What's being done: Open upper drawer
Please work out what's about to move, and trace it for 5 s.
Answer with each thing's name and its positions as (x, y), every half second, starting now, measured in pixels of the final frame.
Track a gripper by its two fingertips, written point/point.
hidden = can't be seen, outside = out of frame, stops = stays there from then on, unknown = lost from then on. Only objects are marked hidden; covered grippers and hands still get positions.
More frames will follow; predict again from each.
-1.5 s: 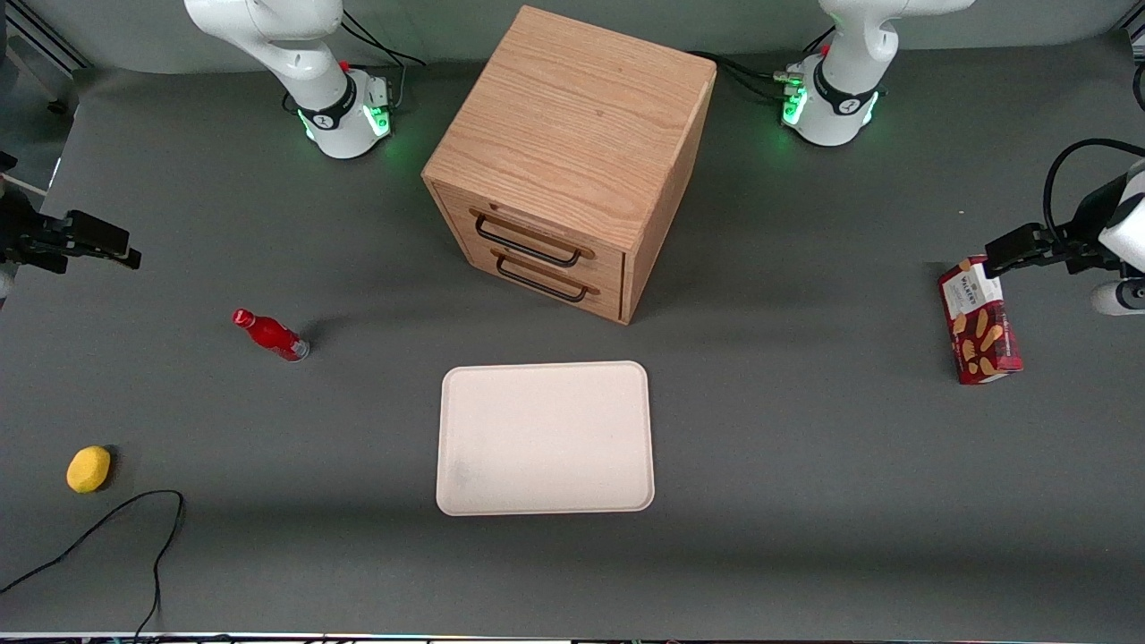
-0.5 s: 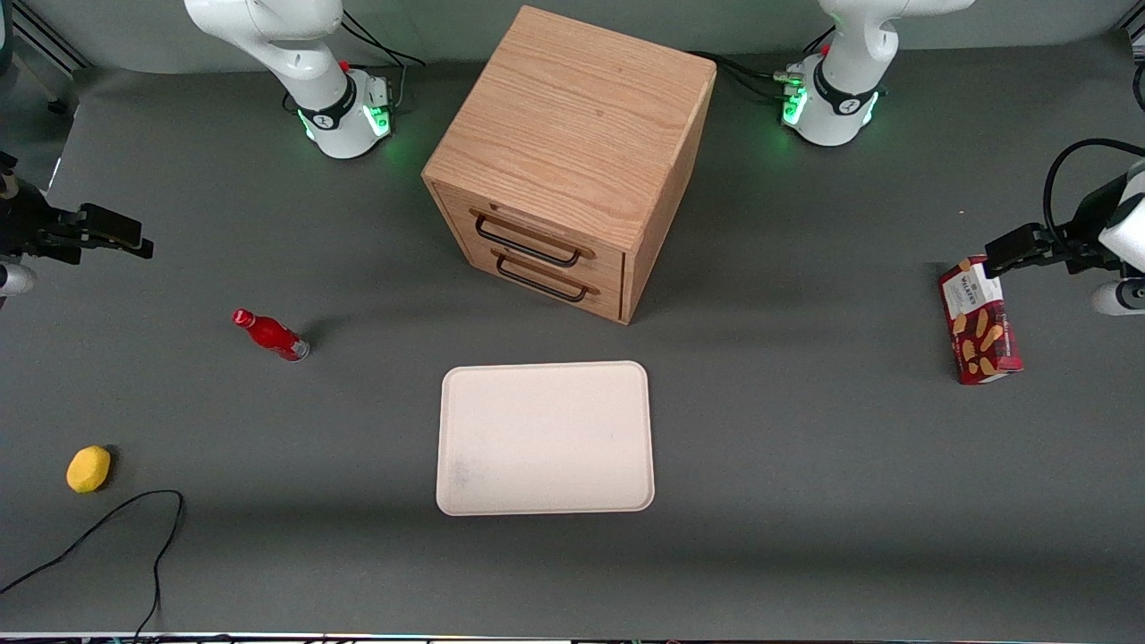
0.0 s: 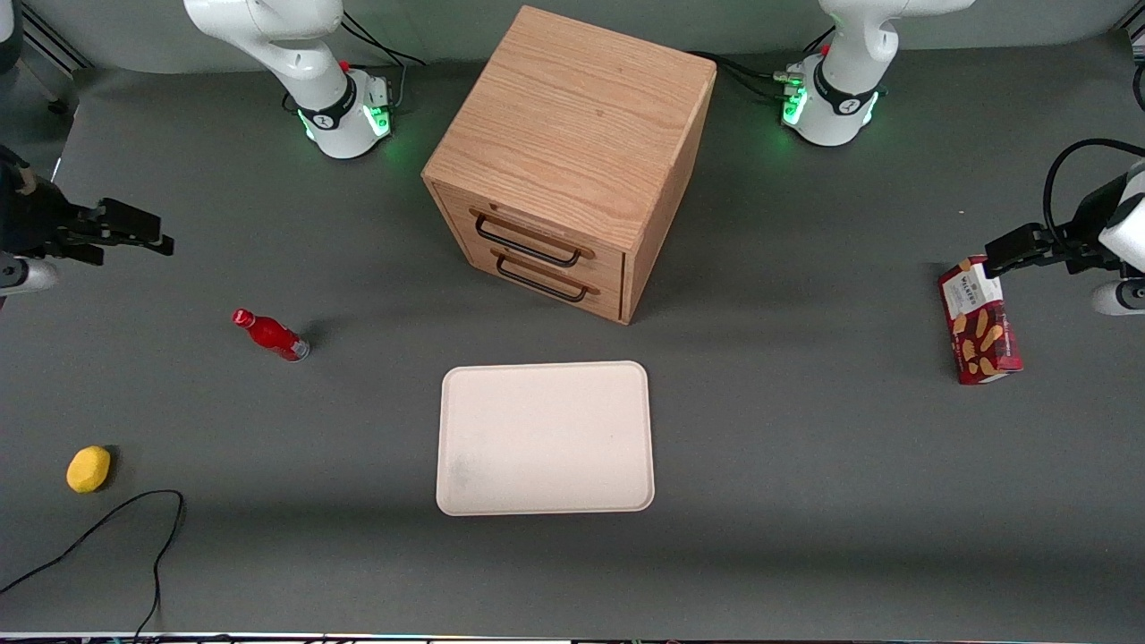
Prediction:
gripper: (108, 259)/(172, 249) (194, 280)/(253, 259) (282, 288)/(340, 253) (397, 275)/(444, 229) (447, 283)/(487, 236) (477, 285)/(511, 237) (485, 288)/(517, 239) (491, 285)/(521, 238) (494, 289)/(524, 241) stops

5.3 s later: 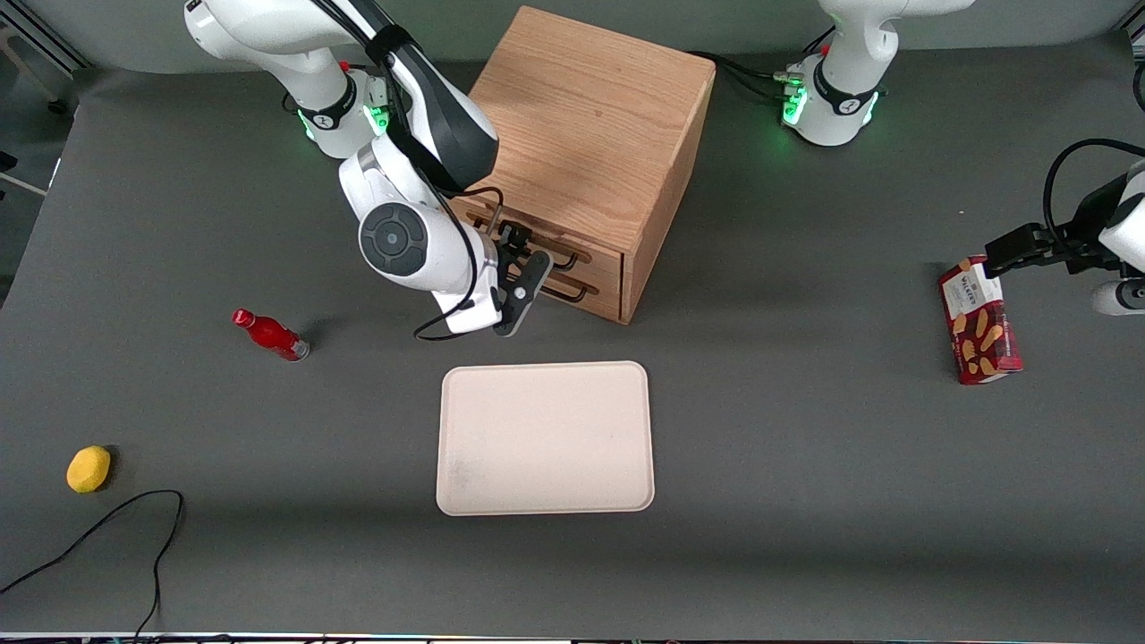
wooden upper drawer with black handle: (567, 168) (556, 188) (549, 202) (541, 219) (533, 233) (527, 245) (523, 253) (520, 260) (513, 272) (510, 279) (507, 285)
gripper: (497, 299)/(524, 252) (478, 317)/(506, 270) (475, 334)/(503, 286) (466, 356)/(496, 310) (454, 369)/(484, 322) (448, 383)/(478, 336) (449, 395)/(478, 347) (450, 406)/(476, 355) (437, 419)/(464, 368) (423, 427)/(450, 377) (415, 433)/(443, 383)

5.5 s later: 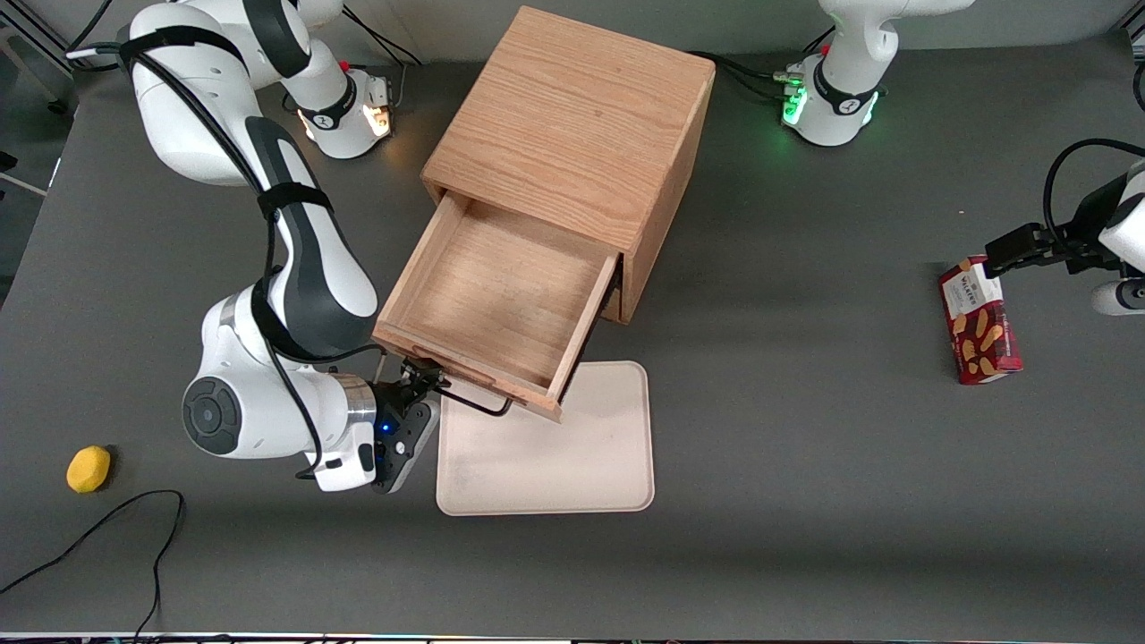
gripper: (418, 434)/(446, 384) (418, 436)/(446, 387) (412, 442)/(441, 393) (408, 449)/(437, 400) (403, 452)/(432, 404) (404, 452)/(433, 404) (405, 451)/(435, 403) (405, 451)/(434, 404) (388, 440)/(417, 392) (301, 410)/(335, 357) (147, 360)/(199, 317)

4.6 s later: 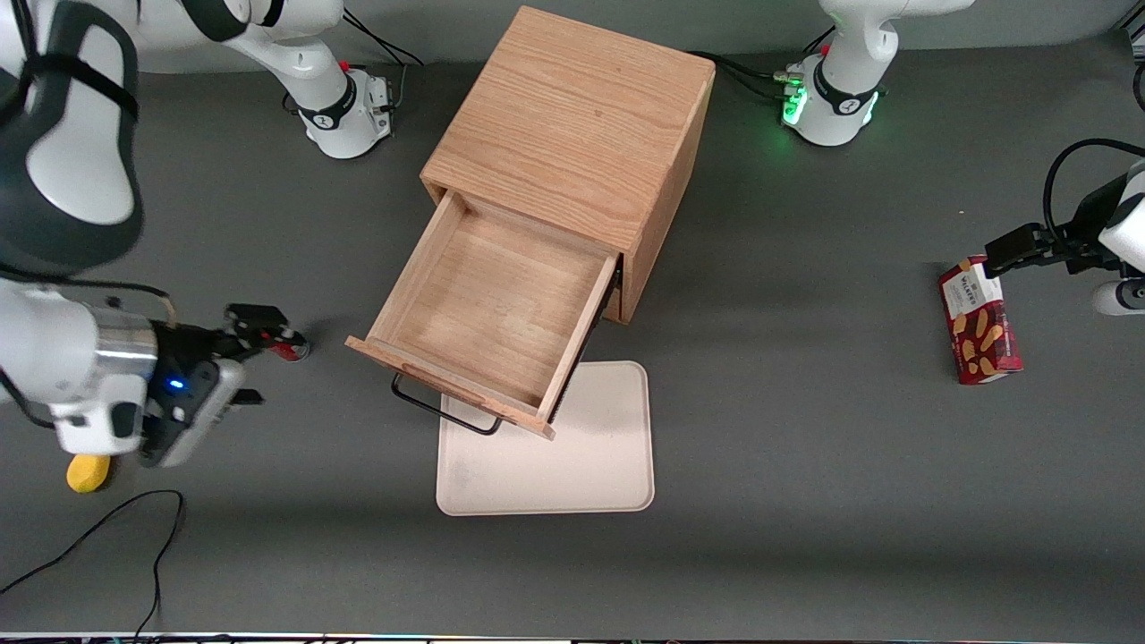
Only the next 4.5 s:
gripper: (261, 395)/(300, 342) (129, 359)/(185, 319) (125, 326)/(185, 306) (111, 311)/(171, 300) (98, 275)/(163, 267) (139, 274)/(208, 266) (122, 259)/(191, 251) (116, 266)/(184, 254) (86, 266)/(154, 256) (99, 267)/(167, 256)

